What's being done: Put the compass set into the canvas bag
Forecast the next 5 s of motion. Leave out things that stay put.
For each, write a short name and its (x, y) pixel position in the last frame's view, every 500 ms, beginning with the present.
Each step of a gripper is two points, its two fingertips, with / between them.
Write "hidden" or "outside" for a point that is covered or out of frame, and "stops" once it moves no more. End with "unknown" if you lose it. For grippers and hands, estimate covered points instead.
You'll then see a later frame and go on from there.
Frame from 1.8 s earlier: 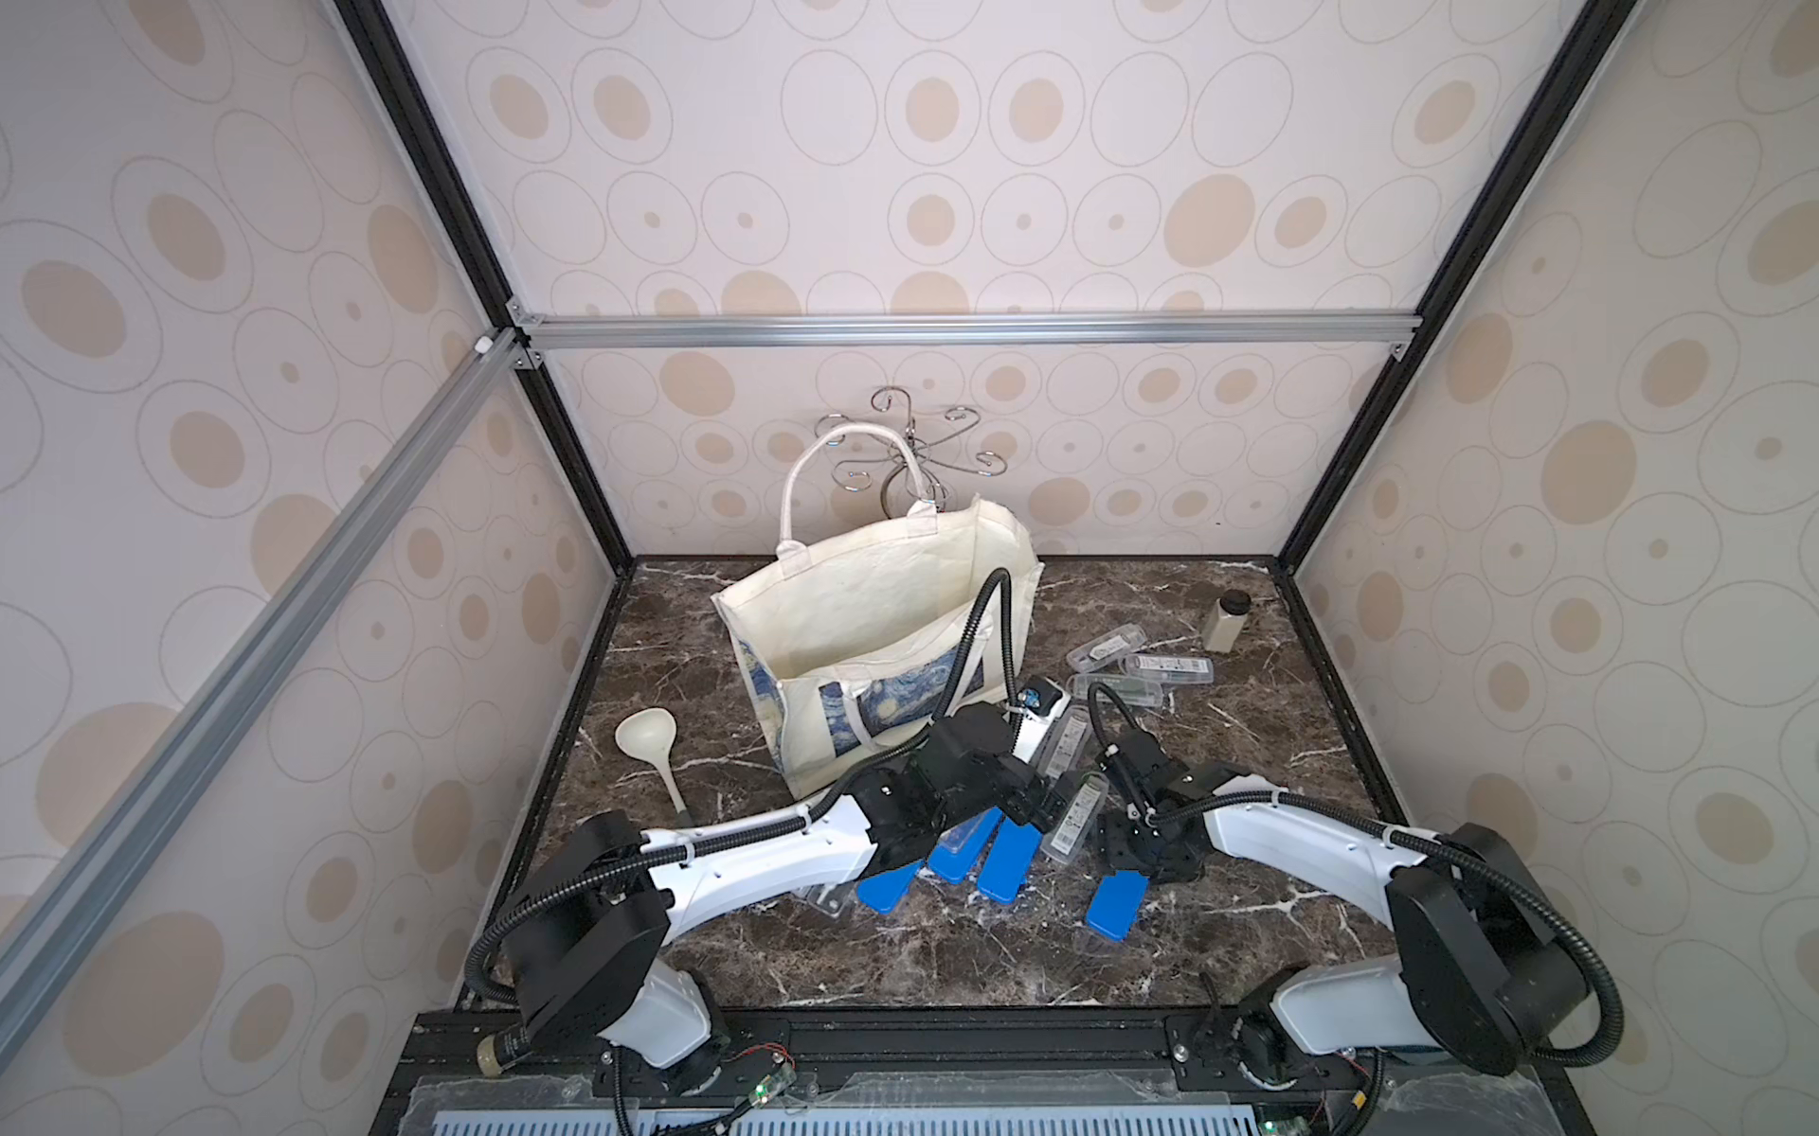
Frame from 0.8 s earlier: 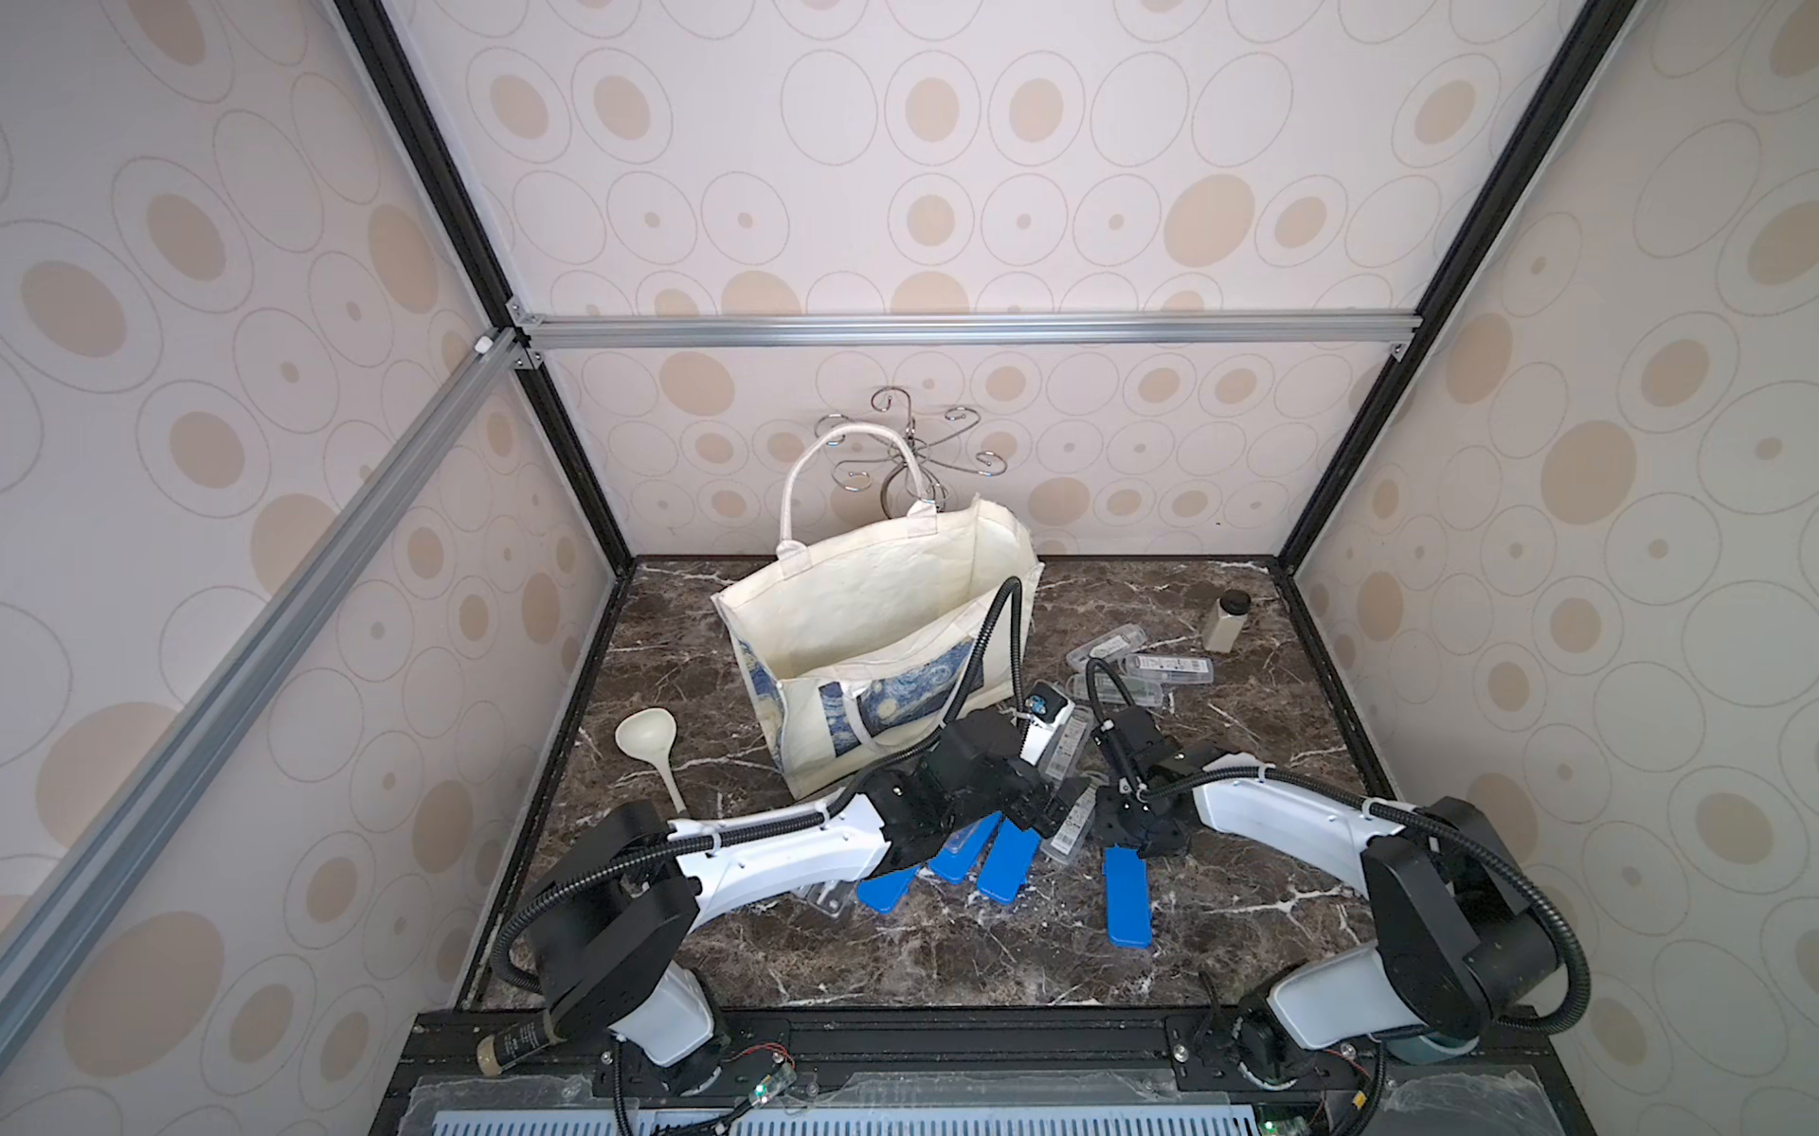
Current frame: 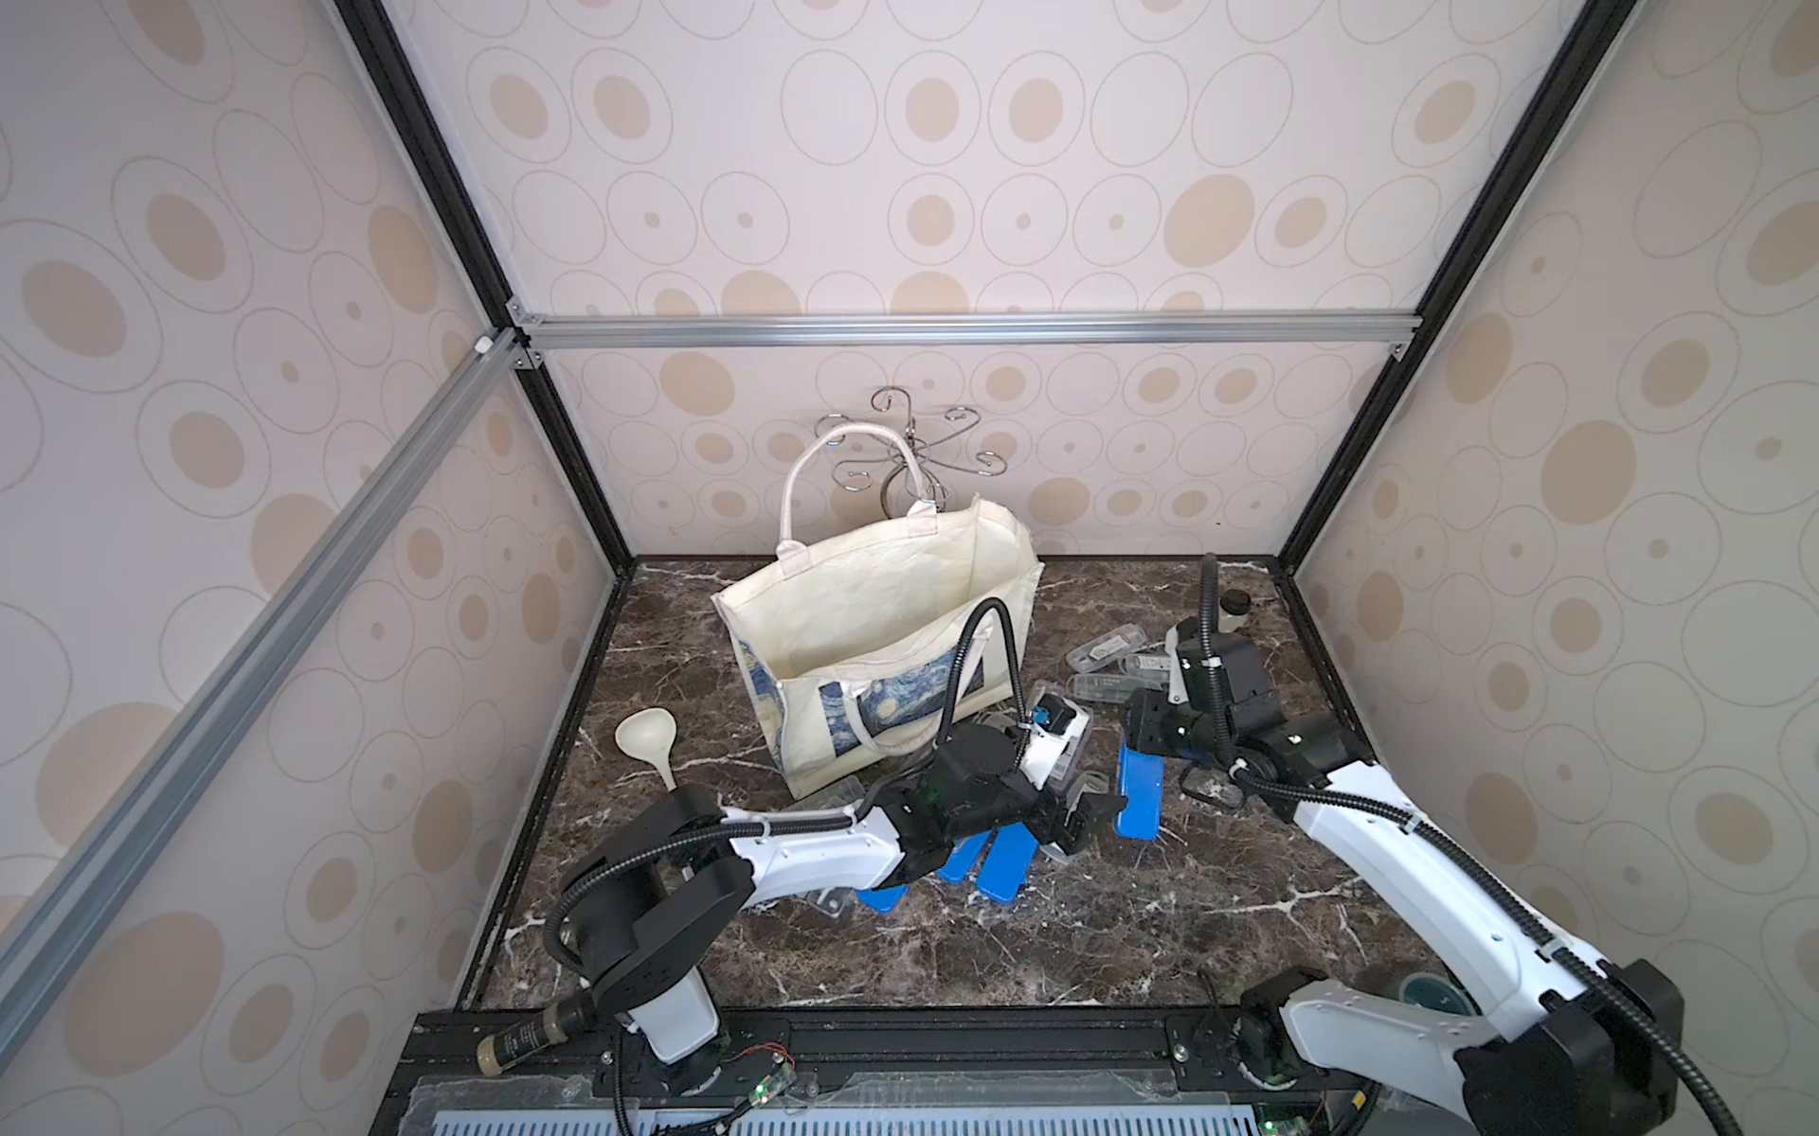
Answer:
blue compass case: (1143, 781) (1136, 762) (1133, 752) (1140, 748) (1152, 695) (1033, 592) (949, 525) hidden hidden hidden hidden
robot's left gripper: (1074, 755)/(1124, 803) (1113, 762)/(1150, 794) (1134, 764)/(1143, 771) (1143, 765)/(1151, 770) (1138, 728)/(1148, 735) (1032, 594)/(1044, 602) (910, 574)/(922, 582) (888, 607)/(897, 617) (875, 583)/(905, 614) (882, 525)/(945, 570) (973, 625)/(1037, 673)
robot's right gripper: (1124, 711)/(1159, 716) (1119, 684)/(1153, 688) (1119, 676)/(1153, 680) (1123, 667)/(1193, 681) (1229, 650)/(1304, 680) (1205, 689)/(1276, 717) (1188, 698)/(1258, 725) (1185, 706)/(1253, 733) (1184, 706)/(1251, 733) (1173, 717)/(1240, 741) (1155, 742)/(1220, 766)

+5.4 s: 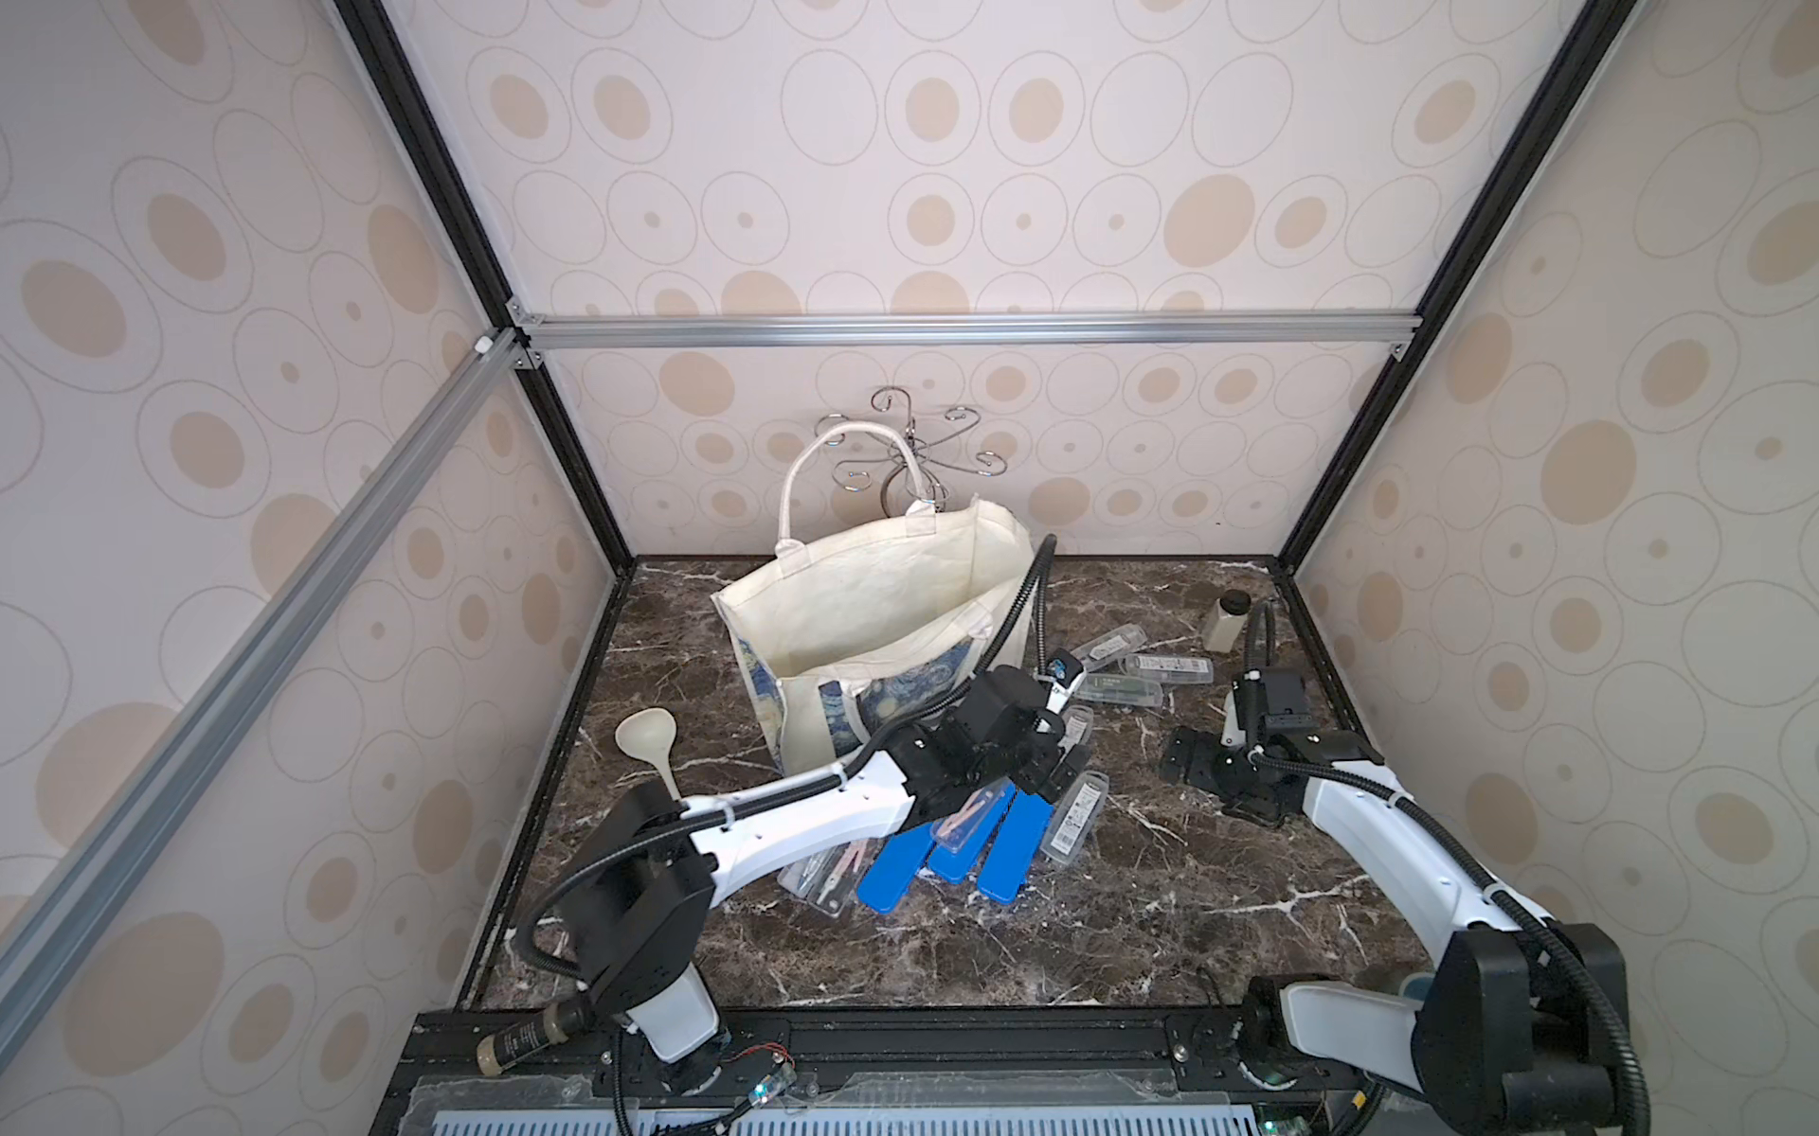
clear compass case: (1074, 818) (1074, 818) (1074, 818) (1074, 826) (1077, 826) (1089, 808) (1120, 718) (1046, 596) hidden hidden hidden
robot's left gripper: (1025, 703)/(1085, 749) (1069, 756)/(1125, 798) (1062, 785)/(1114, 822) (1065, 807)/(1109, 839) (1082, 811)/(1107, 829) (1077, 790)/(1103, 810) (1095, 676)/(1124, 698) (977, 558)/(1007, 575) (853, 567)/(882, 581) (863, 610)/(887, 627) (860, 615)/(897, 640)

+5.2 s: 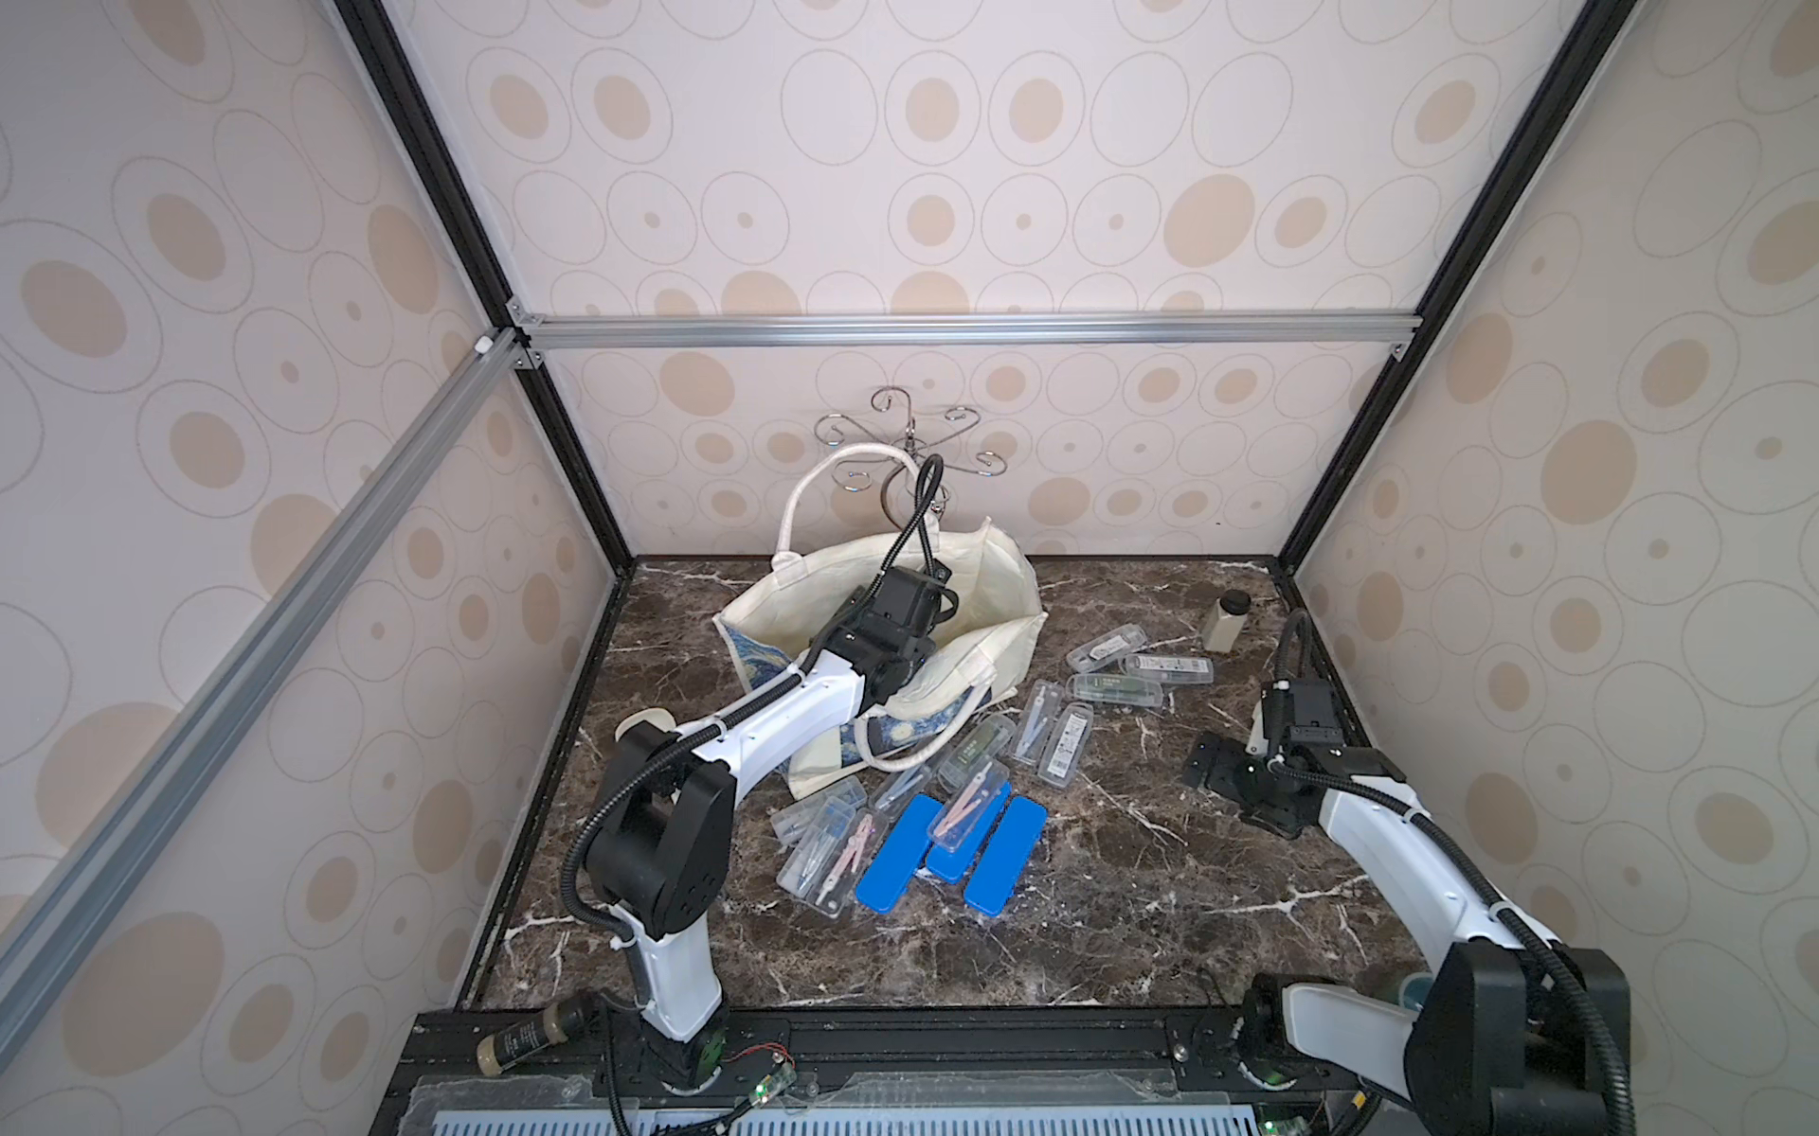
robot's left gripper: (858, 609)/(904, 639) (872, 559)/(944, 590) (965, 652)/(1030, 691) (990, 727)/(1053, 767) (988, 726)/(1052, 764) (980, 725)/(1046, 758) (984, 732)/(1049, 766) (991, 727)/(1055, 764) (994, 726)/(1058, 764) stops
robot's right gripper: (1188, 766)/(1254, 798) (1181, 768)/(1245, 800) (1169, 759)/(1231, 790) (1104, 785)/(1168, 805) (1075, 753)/(1136, 769) (1054, 718)/(1107, 730) (1066, 732)/(1112, 742) (1059, 735)/(1107, 746) (1063, 741)/(1109, 751) (1068, 744)/(1102, 750) (1073, 727)/(1106, 734)

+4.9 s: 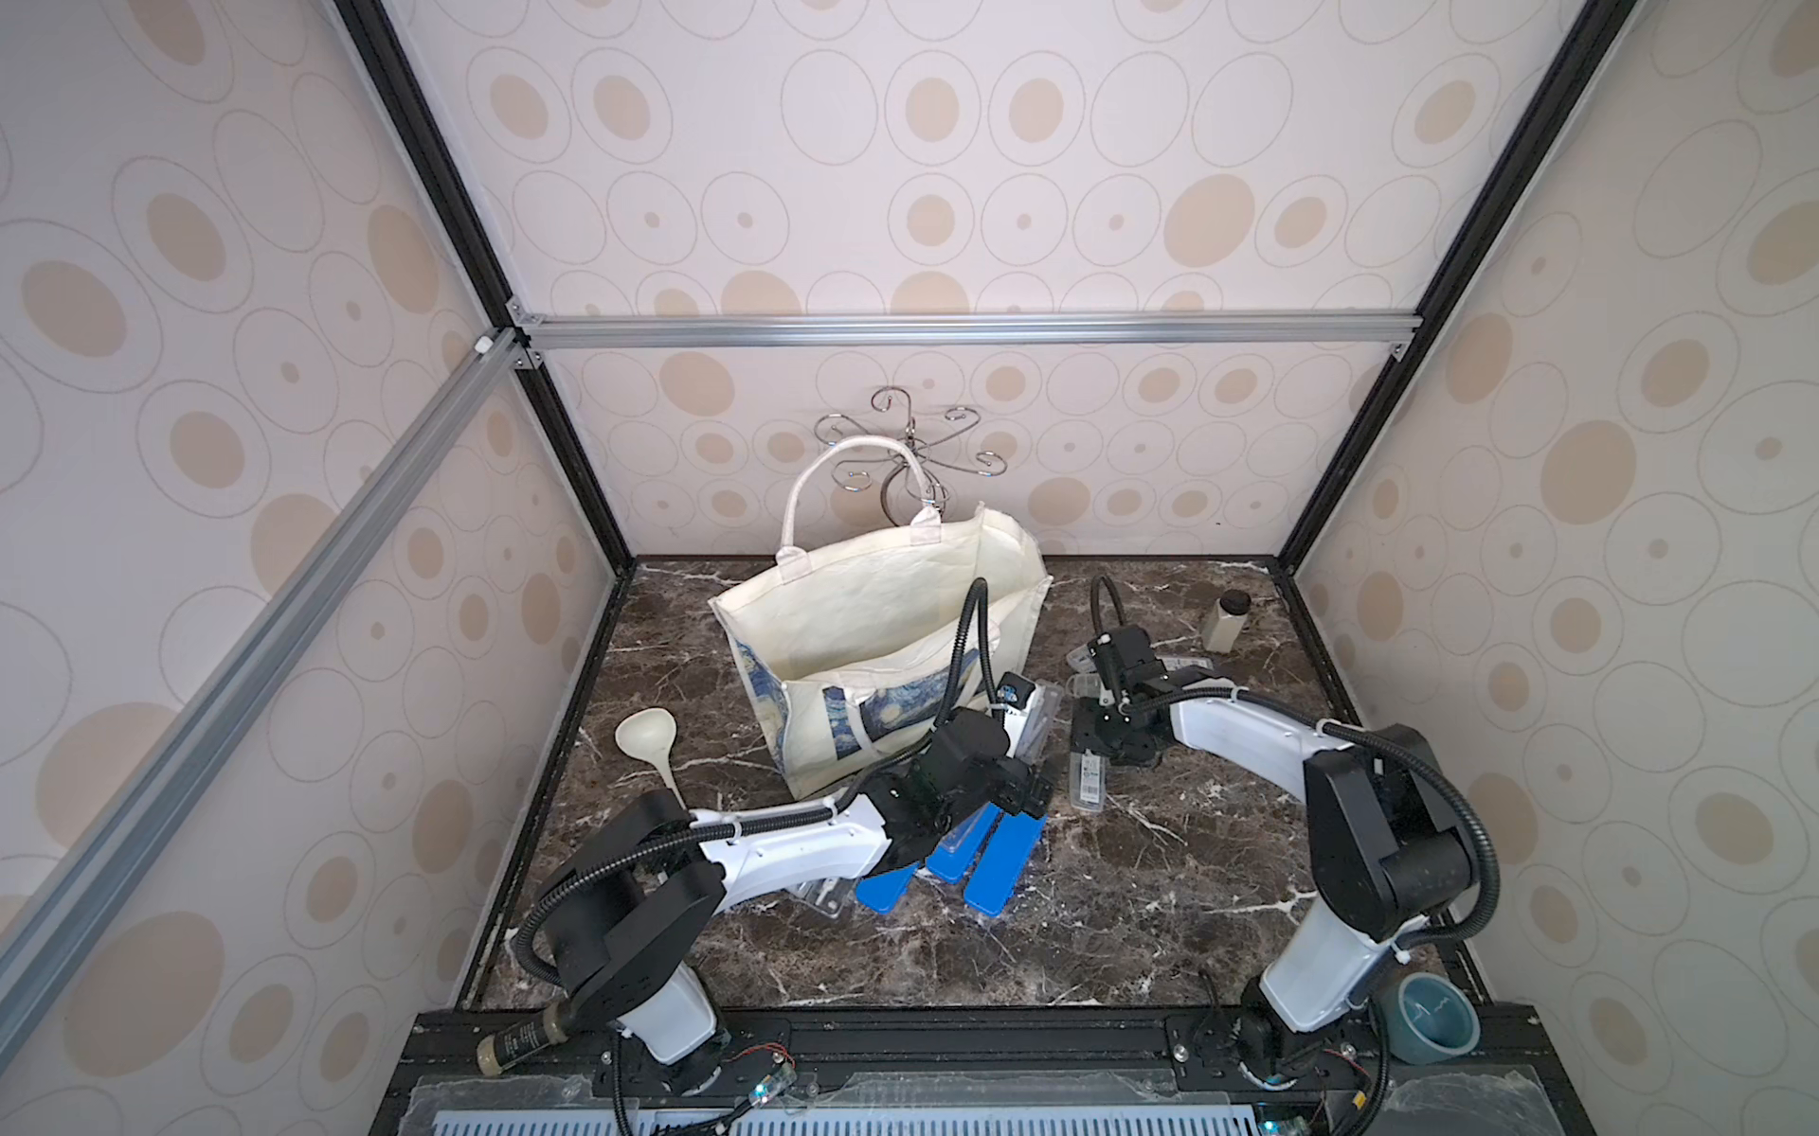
clear compass case: (1091, 770) (1091, 770) (1091, 770) (1094, 754) (1099, 718) (1096, 709) (1091, 707) (1089, 702) (1104, 750) (1119, 796) (1114, 790)
robot's left gripper: (1002, 725)/(1065, 758) (1008, 725)/(1071, 759) (1006, 726)/(1069, 760) (1006, 726)/(1069, 759) (1020, 727)/(1083, 758) (1047, 710)/(1100, 732) (1076, 710)/(1099, 718) (1084, 710)/(1096, 714) (1087, 709)/(1097, 713) (1083, 707)/(1095, 712) (1058, 700)/(1090, 713)
robot's right gripper: (1072, 738)/(1106, 745) (1071, 739)/(1112, 747) (1071, 756)/(1100, 760) (1073, 743)/(1100, 747) (1077, 690)/(1104, 695) (1077, 677)/(1105, 682) (1071, 675)/(1097, 681) (1071, 672)/(1096, 678) (1071, 659)/(1126, 672) (1120, 641)/(1187, 660) (1106, 724)/(1174, 740)

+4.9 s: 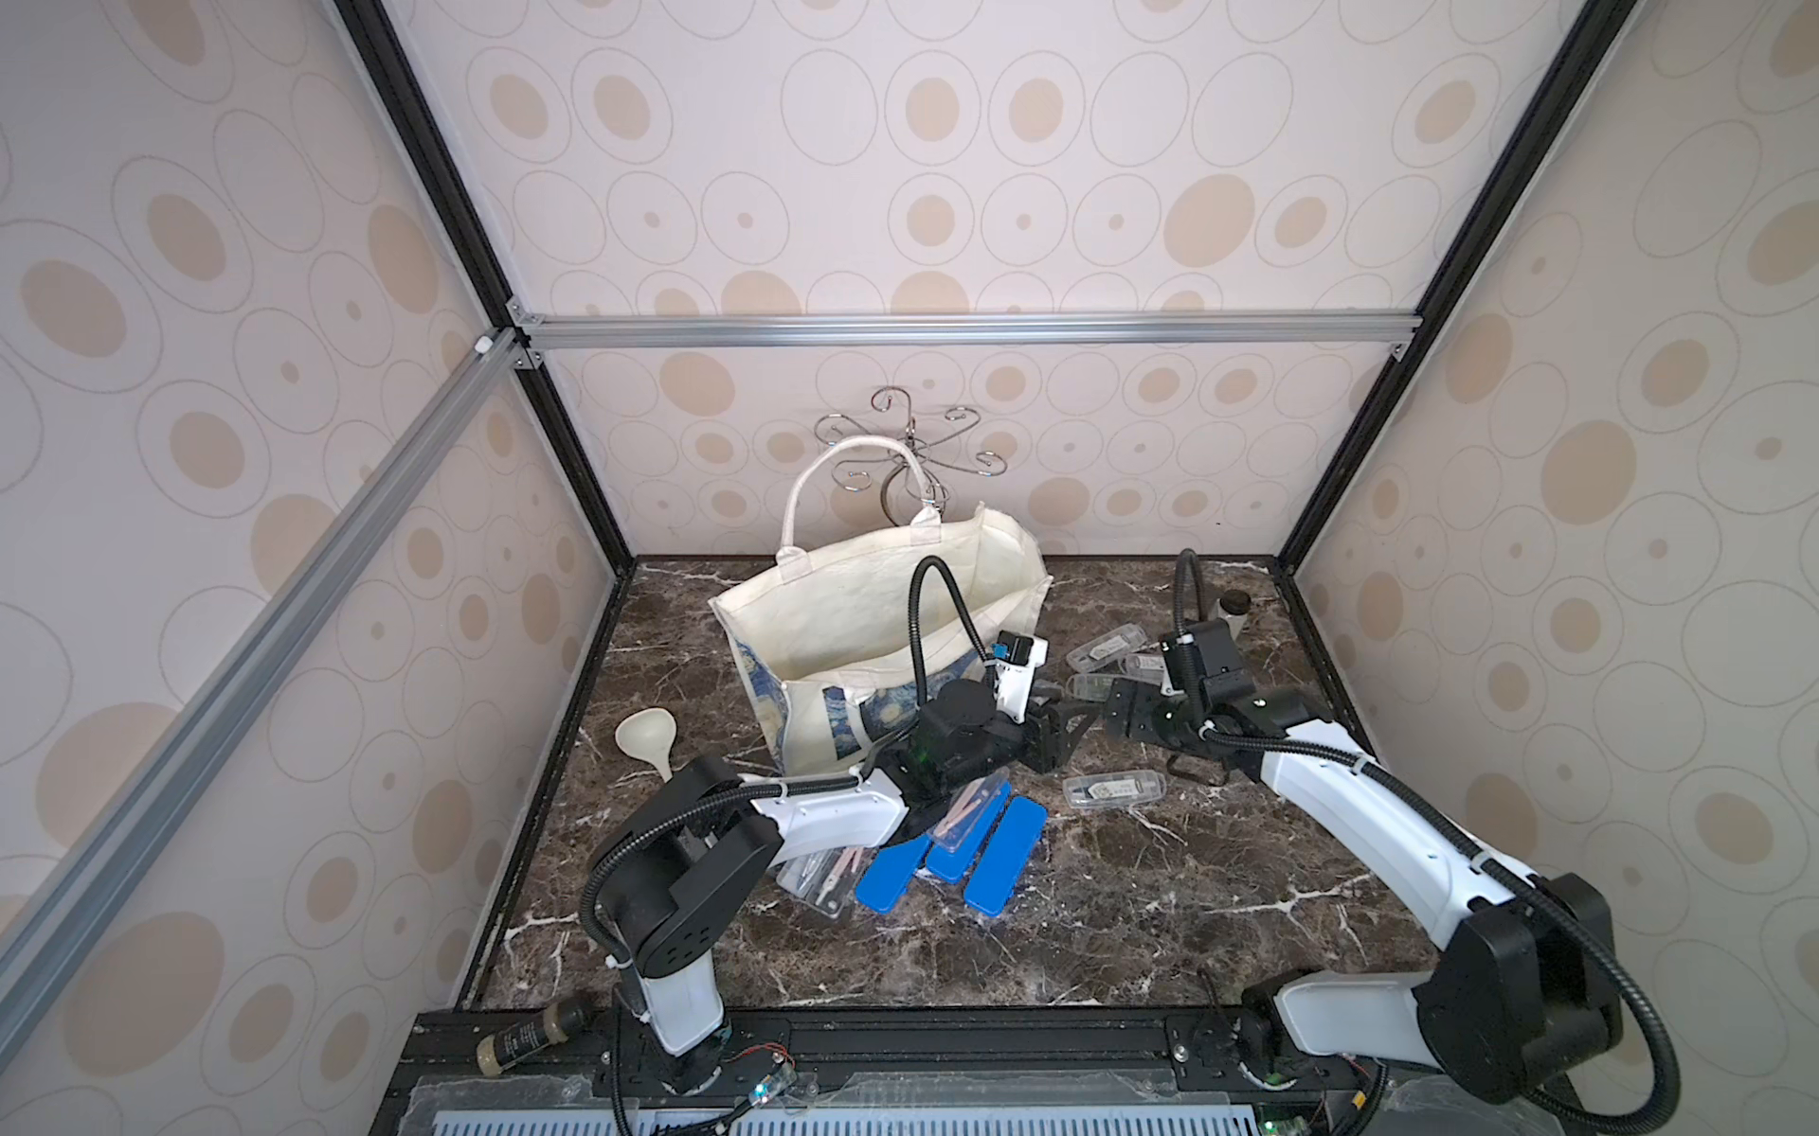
clear compass case: (1114, 790) (1114, 790) (1116, 798) (1114, 824) (1108, 838) (1103, 836) (1098, 807) (1066, 709) (1005, 623) (924, 594) (925, 605)
robot's left gripper: (1063, 697)/(1093, 709) (1042, 713)/(1075, 726) (1030, 712)/(1063, 726) (1030, 712)/(1063, 727) (1025, 718)/(1057, 734) (1021, 716)/(1053, 732) (1012, 707)/(1044, 725) (960, 686)/(999, 707) (914, 690)/(959, 706) (890, 695)/(938, 707) (879, 697)/(928, 708)
robot's right gripper: (1108, 708)/(1176, 726) (1077, 747)/(1140, 747) (1066, 762)/(1121, 764) (1064, 810)/(1122, 815) (1074, 843)/(1137, 833) (1086, 846)/(1113, 839) (1080, 819)/(1108, 813) (1056, 716)/(1084, 709) (981, 622)/(1006, 612) (909, 605)/(930, 595) (915, 629)/(938, 616)

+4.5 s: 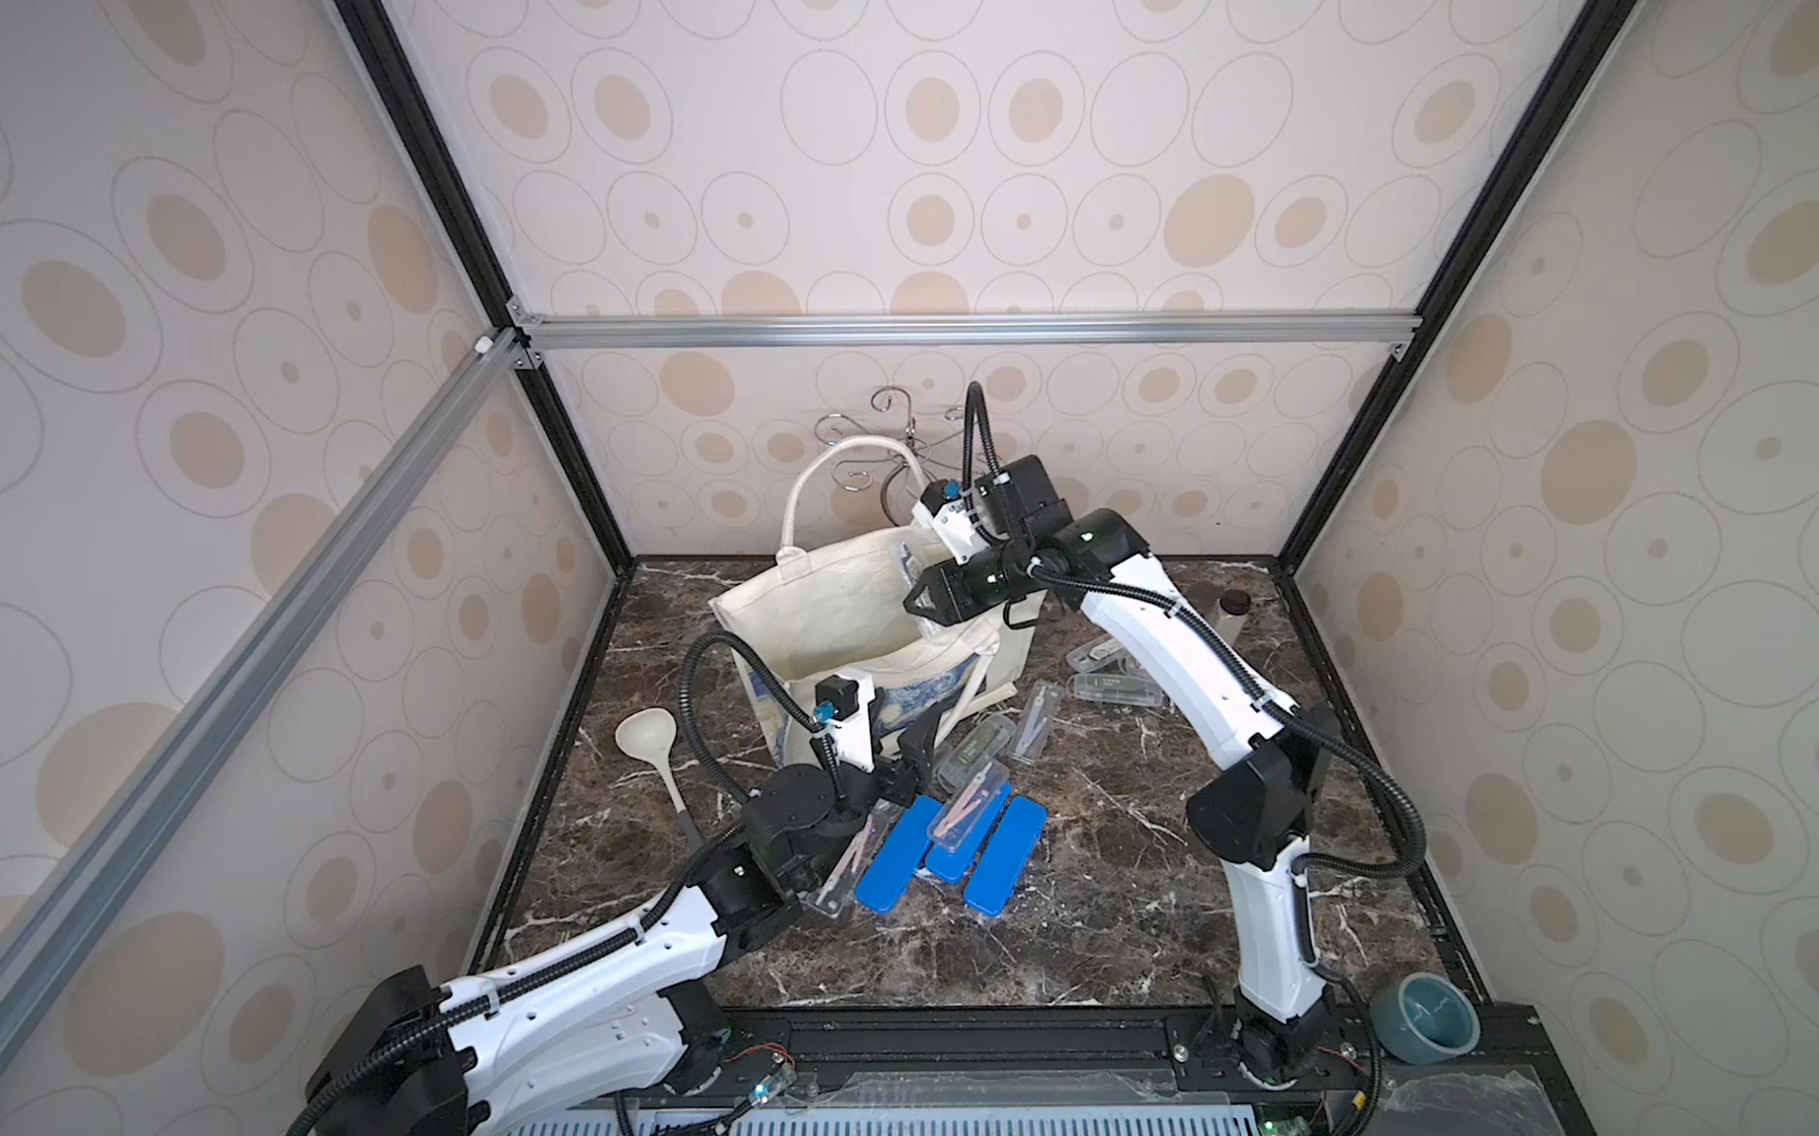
clear case with pink compass: (969, 807) (969, 807) (969, 807) (969, 807) (969, 807) (969, 807) (969, 807) (971, 807) (974, 807) (1004, 791) (1053, 740)
robot's left gripper: (890, 695)/(938, 707) (879, 697)/(928, 708) (877, 699)/(926, 709) (878, 703)/(931, 714) (900, 713)/(970, 743) (932, 763)/(993, 801) (952, 784)/(1003, 814) (953, 805)/(992, 826) (964, 807)/(991, 821) (990, 793)/(1016, 810) (1037, 745)/(1063, 766)
robot's right gripper: (908, 605)/(930, 595) (915, 629)/(938, 616) (912, 627)/(941, 612) (905, 624)/(942, 604) (985, 607)/(1051, 579) (1112, 676)/(1188, 668) (1112, 708)/(1184, 704) (1107, 714)/(1178, 710) (1106, 713)/(1178, 710) (1108, 718)/(1179, 716) (1118, 721)/(1191, 721)

